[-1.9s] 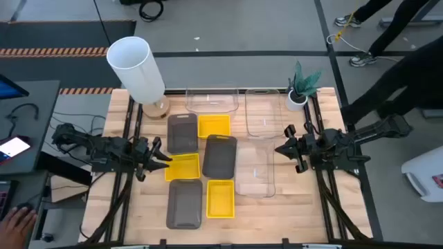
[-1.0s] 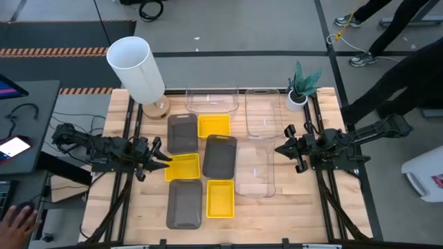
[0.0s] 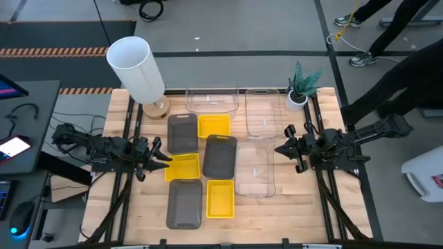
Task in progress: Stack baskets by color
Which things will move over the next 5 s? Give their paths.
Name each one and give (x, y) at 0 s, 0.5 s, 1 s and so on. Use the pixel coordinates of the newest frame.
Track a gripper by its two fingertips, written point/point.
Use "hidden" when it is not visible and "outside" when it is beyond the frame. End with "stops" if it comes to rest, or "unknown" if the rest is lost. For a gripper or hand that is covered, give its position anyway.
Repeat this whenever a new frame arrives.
robot's left gripper: (172, 161)/(170, 166) (172, 161)/(170, 166) (169, 158)/(167, 163) (173, 163)/(171, 168) (175, 165)/(173, 170) (175, 171)/(174, 175) (176, 181)/(176, 186) (184, 199)/(184, 205) (179, 230)/(179, 236) (181, 224)/(181, 233) (182, 217)/(183, 230)

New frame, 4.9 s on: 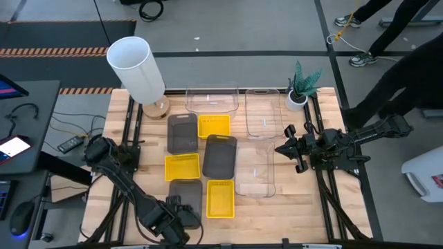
gray translucent basket: (185, 204) (185, 205) (187, 204) (187, 204) (187, 204) (184, 205) (184, 199) (185, 191) (192, 180) (206, 162) (216, 151)
robot's left gripper: (182, 217)/(182, 231) (183, 221)/(184, 232) (182, 223)/(183, 231) (183, 225)/(183, 234) (182, 226)/(182, 232) (181, 229)/(181, 230) (177, 233)/(177, 234) (179, 227)/(179, 227) (188, 205)/(188, 205) (202, 186)/(202, 186) (212, 172)/(212, 172)

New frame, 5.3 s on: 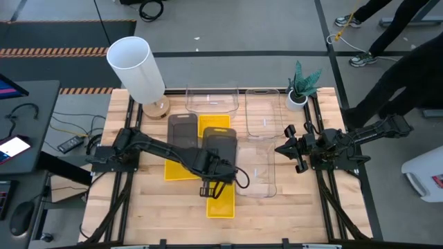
gray translucent basket: (219, 151) (218, 152) (218, 153) (217, 155) (217, 160) stops
robot's left gripper: (213, 173)/(213, 173) (214, 174)/(214, 177) (215, 168)/(215, 177) (214, 175)/(214, 176) (214, 174)/(214, 182) (206, 170)/(206, 178) (191, 169)/(191, 175) (182, 165)/(182, 170) (178, 160)/(178, 164) (182, 150)/(184, 155) (185, 148)/(187, 155)

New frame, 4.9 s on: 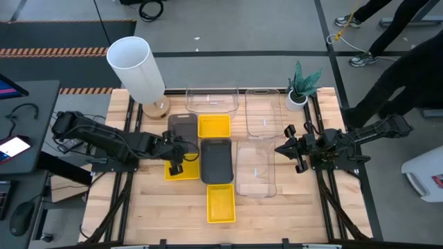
gray translucent basket: (183, 133) (183, 133) (182, 134) (179, 135) (179, 135) (180, 135) (182, 134) (190, 142) (206, 154) (210, 154) (211, 153)
robot's left gripper: (184, 148)/(185, 156) (186, 149)/(187, 155) (185, 153)/(185, 154) (185, 155)/(185, 155) (184, 151)/(184, 152) (183, 151)/(183, 151) (186, 155)/(186, 155) (191, 162)/(191, 162) (205, 177)/(205, 177) (211, 175)/(211, 176) (214, 174)/(214, 175)

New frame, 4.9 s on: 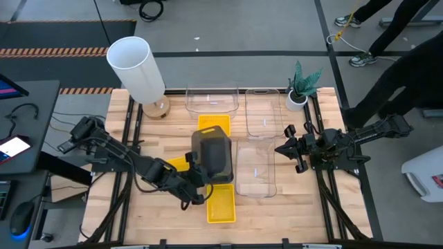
yellow basket: (182, 170) (182, 170) (182, 170) (182, 170) (182, 170) (182, 170) (182, 170) (182, 170) (180, 170) (176, 172) (173, 174)
robot's left gripper: (213, 174)/(213, 174) (214, 178)/(214, 179) (210, 174)/(211, 183) (191, 178)/(191, 185) (179, 183)/(179, 189) (176, 183)/(176, 188) (180, 179)/(180, 184) (182, 178)/(183, 183) (182, 178)/(183, 183) (183, 180)/(183, 183) (178, 180)/(178, 180)

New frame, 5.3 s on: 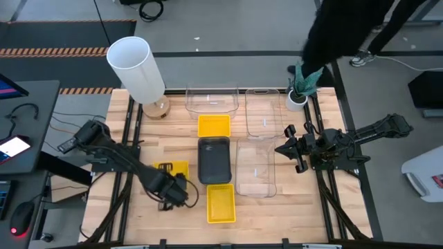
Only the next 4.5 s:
yellow basket: (171, 175) (179, 207) (202, 220) (215, 224) (221, 218) (221, 212) (220, 207) (220, 204) stops
robot's left gripper: (170, 188)/(170, 188) (166, 223)/(166, 223) (193, 229)/(193, 229) (204, 228)/(204, 229) (210, 221)/(210, 221) (210, 216)/(208, 216) (215, 220)/(207, 224) (222, 223)/(217, 235) (226, 221)/(223, 232) (221, 219)/(219, 226)

